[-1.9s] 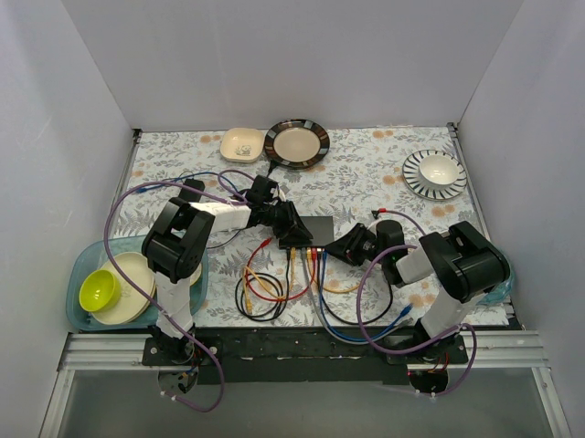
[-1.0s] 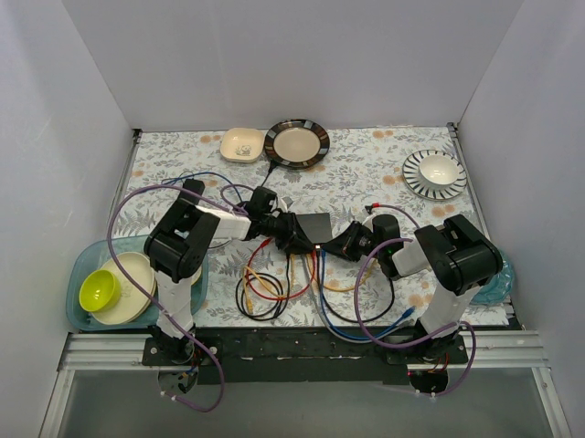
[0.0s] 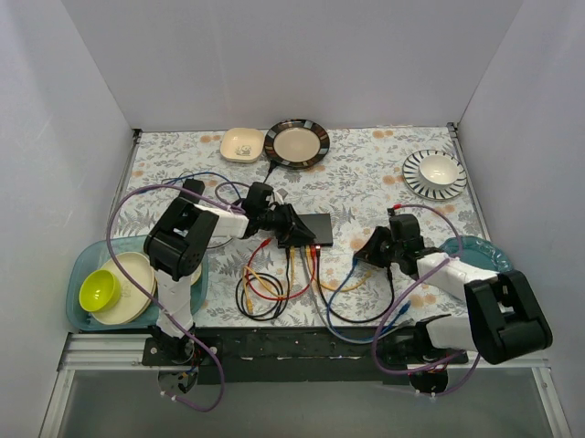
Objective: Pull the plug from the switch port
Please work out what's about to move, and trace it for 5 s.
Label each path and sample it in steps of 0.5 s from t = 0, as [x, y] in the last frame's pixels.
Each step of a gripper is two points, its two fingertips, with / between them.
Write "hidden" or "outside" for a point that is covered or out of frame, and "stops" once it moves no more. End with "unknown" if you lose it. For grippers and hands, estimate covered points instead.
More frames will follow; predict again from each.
black ethernet cable: [355, 294] [355, 294] [355, 294] [355, 294] [355, 294] [355, 294] [354, 294] [361, 299] [375, 305] stops
robot's left gripper: [313, 239]/[315, 236] [302, 231]/[306, 226] [301, 232]/[306, 228] [301, 233]/[305, 228] [301, 234]/[304, 229] [301, 235]/[304, 231] [310, 247]/[312, 243] [313, 245]/[315, 242] [303, 235]/[307, 229] [297, 232]/[302, 226] [296, 233]/[301, 228]
robot's right gripper: [356, 256]/[357, 256] [339, 240]/[353, 244] [316, 255]/[322, 256] [312, 244]/[319, 248] [318, 244]/[322, 248] [317, 245]/[319, 246] [317, 246]/[318, 247] [325, 257]/[326, 257] [346, 247]/[356, 251] [311, 252]/[320, 254] [306, 243]/[314, 248]

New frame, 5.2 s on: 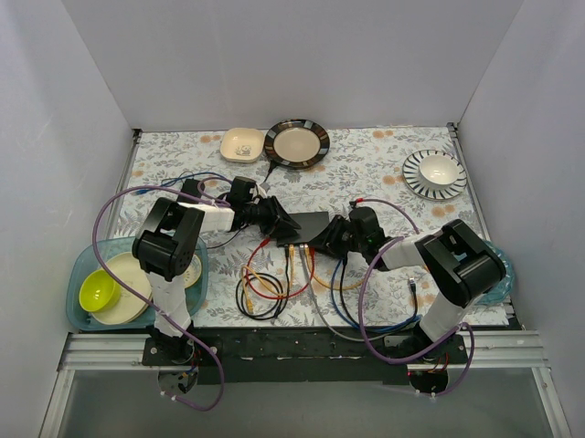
red ethernet cable: [280, 271] [279, 270] [279, 271] [282, 273] [300, 278] stops
robot's left gripper: [296, 233]/[301, 228] [296, 234]/[300, 228] [298, 249]/[301, 244] [302, 246]/[305, 241] [302, 241]/[306, 237] [296, 233]/[301, 226] [296, 234]/[301, 227] [296, 234]/[301, 228] [296, 236]/[300, 230] [295, 240]/[299, 235] [300, 245]/[304, 239]
robot's right gripper: [310, 243]/[315, 247] [311, 243]/[314, 246] [312, 245]/[312, 245] [315, 252]/[315, 252] [342, 260]/[342, 260] [322, 241]/[333, 243] [304, 251]/[312, 254] [306, 244]/[312, 248] stops

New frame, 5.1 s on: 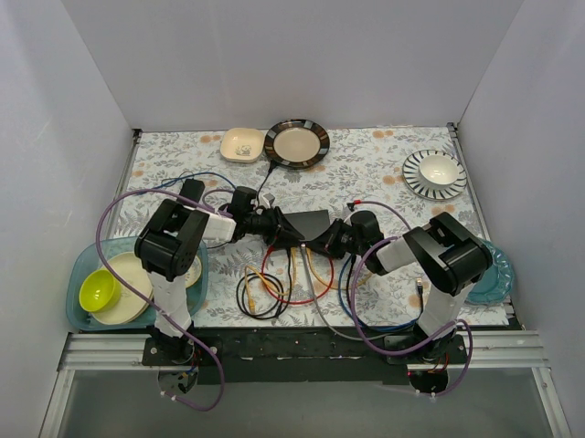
blue ethernet cable: [370, 307] [370, 307] [376, 303] [377, 296] [374, 290] stops
red ethernet cable: [298, 278] [298, 278] [304, 278] [312, 277] [312, 277] [312, 277] [312, 277] [312, 278] stops
yellow ethernet cable: [339, 274] [339, 279] [368, 284] [385, 287] [391, 287] [403, 287] stops
yellow ethernet cable: [271, 281] [271, 281] [271, 281] [271, 281] [271, 281] [271, 281] [271, 280] [271, 280] [274, 286] [276, 291] [276, 292]
robot's left gripper: [301, 243]/[304, 238] [301, 241]/[305, 235] [298, 237]/[302, 231] [296, 234]/[300, 227] [295, 234]/[300, 228] [294, 234]/[298, 227] [293, 233]/[298, 227] [292, 241]/[296, 235] [297, 246]/[300, 241] [298, 243]/[302, 237] [298, 254]/[302, 249]
robot's right gripper: [308, 246]/[309, 247] [309, 256]/[310, 256] [344, 260]/[345, 261] [318, 239]/[328, 240] [298, 253]/[305, 256] [300, 246]/[304, 251] [302, 243]/[304, 246] [302, 245]/[302, 245] [302, 247]/[302, 247] [306, 255]/[306, 255] [303, 254]/[303, 254]

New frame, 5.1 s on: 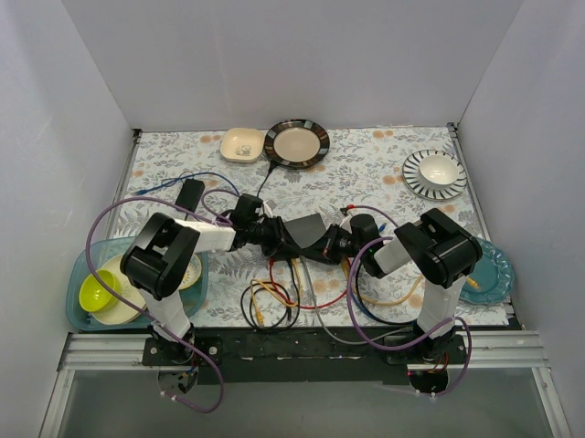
black network switch: [300, 235] [300, 229] [303, 224] [303, 223] [303, 223] [302, 222] [301, 219] [299, 216] [298, 215] [298, 212] [299, 209]
yellow ethernet cable: [276, 292] [273, 288] [267, 278] [267, 278] [267, 278] [267, 278] [270, 276] [271, 274] [270, 273] [268, 270] [268, 266]
coiled black cable: [271, 302] [269, 299] [264, 294] [264, 294] [264, 294] [265, 294] [267, 292] [269, 291] [268, 290] [267, 287] [266, 283]
robot's left gripper: [298, 255]/[302, 251] [291, 248]/[295, 246] [290, 239]/[295, 236] [289, 209]/[295, 203] [288, 220]/[294, 214] [280, 222]/[284, 217] [280, 223]/[284, 218] [279, 226]/[283, 221] [278, 233]/[282, 228] [277, 209]/[281, 204] [282, 213]/[285, 209]
robot's right gripper: [303, 253]/[303, 253] [303, 255]/[303, 255] [322, 260]/[322, 260] [332, 243]/[341, 245] [291, 244]/[296, 245] [287, 241]/[293, 244] [291, 235]/[295, 240] [292, 233]/[293, 235] [291, 234]/[291, 234] [295, 236]/[299, 238] [292, 227]/[297, 230]

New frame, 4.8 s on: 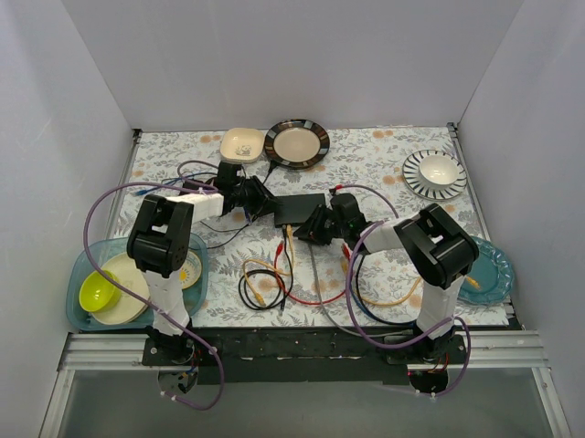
black network switch: [300, 210] [298, 208] [297, 206] [298, 205] [299, 205] [299, 205] [299, 205] [299, 205] [299, 207] [300, 218] [301, 223]
grey ethernet cable: [347, 305] [347, 304] [347, 304] [347, 304] [347, 304] [362, 301] [367, 299] stops
yellow ethernet cable: [268, 266] [269, 265] [269, 264] [269, 264] [270, 269] [283, 272] [288, 273] [288, 273] [287, 273] [283, 275] [282, 276]
robot's left gripper: [279, 209]/[283, 204] [282, 215]/[285, 211] [282, 217]/[286, 213] [281, 228]/[284, 224] [283, 232]/[287, 227] [278, 234]/[282, 229] [274, 221]/[279, 214] [266, 240]/[271, 234] [264, 247]/[270, 240] [266, 239]/[282, 222] [271, 239]/[279, 230]
robot's right gripper: [295, 233]/[300, 236] [289, 223]/[293, 227] [289, 225]/[289, 225] [289, 225]/[289, 225] [292, 234]/[293, 234] [329, 246]/[332, 247] [316, 172]/[316, 172] [319, 182]/[319, 182] [311, 184]/[311, 184] [319, 205]/[319, 205] [305, 199]/[305, 199]

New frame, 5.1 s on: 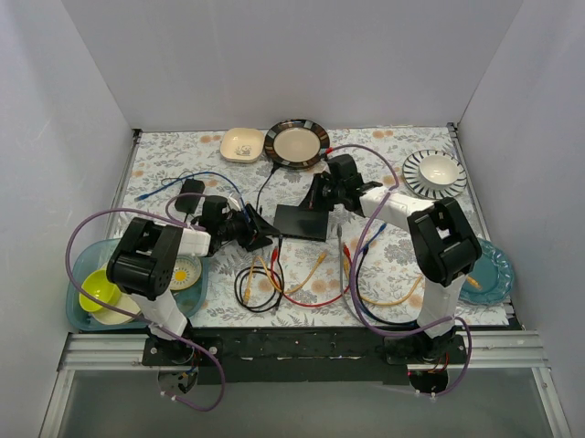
coiled black cable: [260, 286] [260, 286] [260, 286] [260, 286] [261, 283] [261, 282] [261, 282] [260, 286] [263, 272] stops
robot's left gripper: [272, 241]/[279, 232] [277, 242]/[281, 237] [279, 239]/[282, 234] [281, 238]/[283, 235] [283, 234]/[285, 230] [284, 233]/[286, 230] [284, 233]/[286, 231] [280, 246]/[282, 243] [248, 219]/[263, 205] [227, 231]/[249, 207] [234, 246]/[255, 224]
robot's right gripper: [300, 207]/[300, 207] [294, 223]/[294, 223] [293, 224]/[293, 224] [293, 223]/[293, 223] [292, 223]/[292, 223] [296, 226]/[296, 226] [297, 241]/[297, 241] [292, 234]/[292, 234] [315, 220]/[323, 220] [351, 250]/[371, 248] [370, 257]/[374, 258]

